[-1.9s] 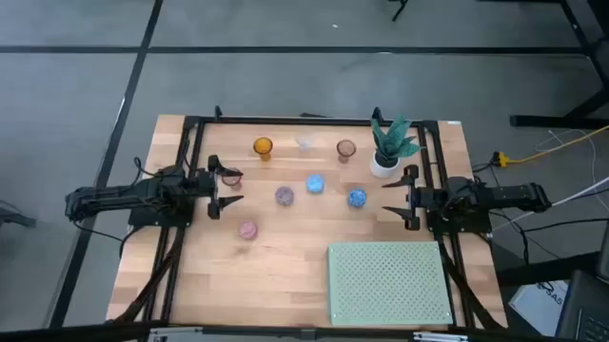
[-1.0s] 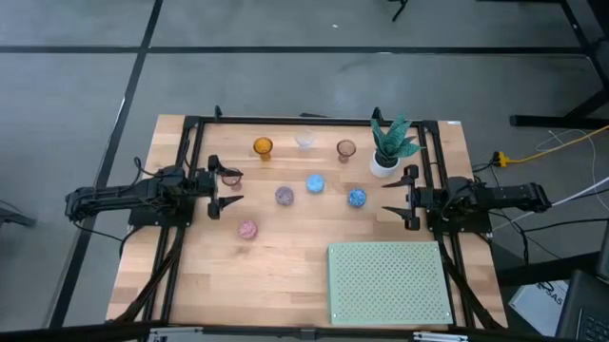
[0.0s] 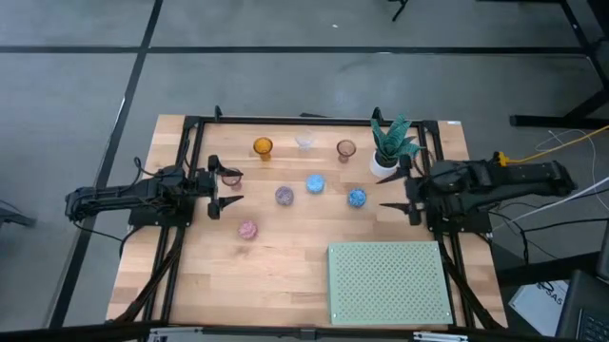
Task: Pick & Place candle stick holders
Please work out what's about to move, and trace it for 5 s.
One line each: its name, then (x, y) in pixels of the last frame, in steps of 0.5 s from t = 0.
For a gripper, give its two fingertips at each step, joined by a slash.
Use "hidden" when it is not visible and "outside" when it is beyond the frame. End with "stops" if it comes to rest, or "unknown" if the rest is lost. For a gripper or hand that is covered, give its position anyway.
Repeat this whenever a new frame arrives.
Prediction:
brown glass candle holder: (345, 150) (345, 150) (345, 150) hidden hidden hidden hidden hidden hidden hidden (395, 253)
robot's right gripper: (379, 205)/(376, 184) (343, 194)/(343, 175) (343, 173)/(344, 155) (342, 166)/(343, 149) (344, 165)/(347, 150) (346, 159)/(347, 155) (345, 157)/(345, 156) (339, 159)/(339, 158) (352, 185)/(352, 183) (377, 224)/(377, 222) (405, 270)/(405, 268)

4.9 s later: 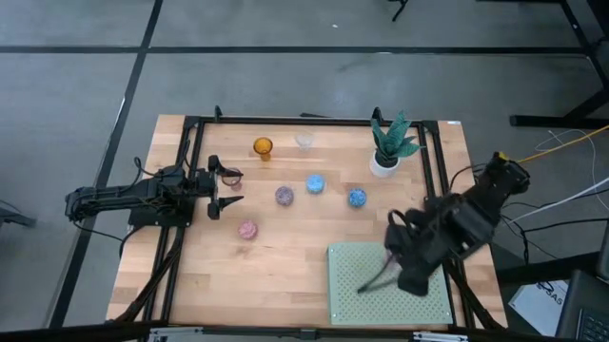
robot's right gripper: (397, 261)/(397, 259) (427, 281)/(428, 279) (422, 275)/(423, 273) (417, 272)/(418, 270) (406, 263)/(407, 261) (395, 253)/(395, 251) (394, 262)/(394, 257) (399, 271)/(398, 254) (386, 259)/(385, 242) (340, 213)/(339, 197) (298, 162)/(301, 149)

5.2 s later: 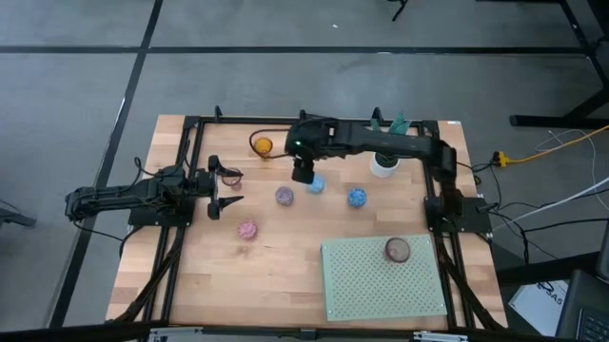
robot's right gripper: (295, 158)/(298, 146) (295, 150)/(298, 139) (298, 146)/(302, 135) (299, 150)/(302, 140) (304, 144)/(304, 143) (304, 137)/(304, 136) (313, 147)/(313, 146) (346, 160)/(346, 159) (392, 183)/(393, 182) (415, 214)/(415, 213) (427, 234)/(427, 232)

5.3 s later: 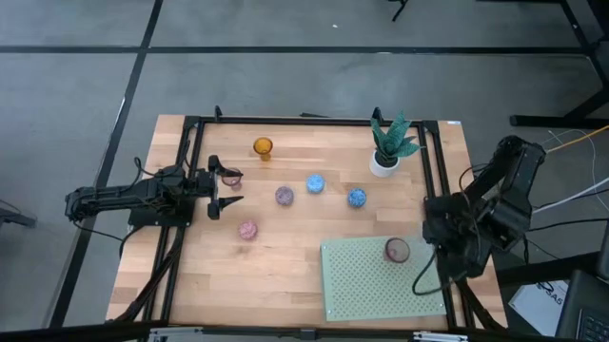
clear glass candle holder: (422, 233) (420, 241) (426, 246) (432, 251) hidden (433, 252) stops
robot's right gripper: (428, 242)/(428, 241) (422, 252)/(422, 251) (429, 263)/(429, 255) (433, 269)/(432, 262) (429, 268)/(427, 260) (375, 254)/(371, 240) (317, 227)/(312, 206) (303, 198)/(304, 176) (303, 182)/(307, 164) (307, 181)/(312, 164) (310, 183)/(315, 166)

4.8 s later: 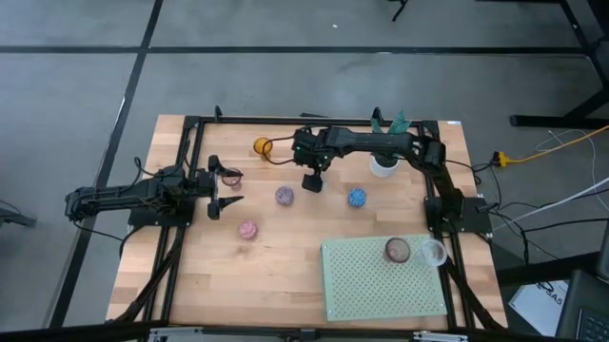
robot's right gripper: (308, 182)/(313, 165) (312, 189)/(315, 172) (311, 193)/(314, 172) (313, 195)/(316, 174) (313, 191)/(314, 175) (311, 181)/(313, 165) (324, 193)/(317, 175) (339, 239)/(325, 223) (363, 282)/(343, 269) (363, 288)/(343, 275) (357, 291)/(337, 279)

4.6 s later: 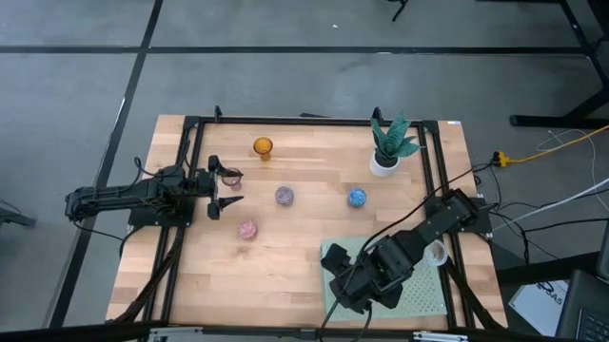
light blue candle holder: hidden hidden hidden hidden (345, 284) (345, 284) (345, 284) (354, 289) (369, 296) hidden hidden
robot's right gripper: (361, 289)/(341, 276) (356, 291)/(337, 279) (358, 293)/(335, 278) (359, 291)/(336, 276) (352, 284)/(337, 259) (329, 261)/(330, 241) (327, 264)/(327, 264) (333, 279)/(334, 278) (354, 292)/(354, 292) (365, 303)/(365, 303) (380, 292)/(380, 292)

